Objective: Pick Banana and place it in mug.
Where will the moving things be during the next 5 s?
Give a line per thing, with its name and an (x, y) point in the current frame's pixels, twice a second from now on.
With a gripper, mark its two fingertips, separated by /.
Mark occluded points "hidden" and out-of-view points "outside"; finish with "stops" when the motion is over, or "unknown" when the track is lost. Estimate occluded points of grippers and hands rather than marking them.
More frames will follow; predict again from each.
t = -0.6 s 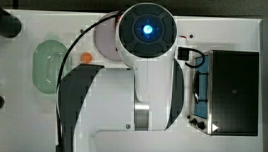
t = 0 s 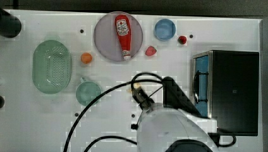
yellow peeled banana: (137, 88) hidden hidden hidden hidden hidden (145, 84) hidden hidden hidden hidden
gripper: (162, 120)/(143, 95) (153, 97)/(133, 86) (148, 103)/(130, 99) (151, 95)/(134, 92) (145, 96)/(134, 94) (145, 95)/(137, 94) (152, 91)/(142, 90) (138, 93)/(127, 91) (95, 101)/(85, 97) (68, 104)/(59, 100) (82, 99)/(73, 94)

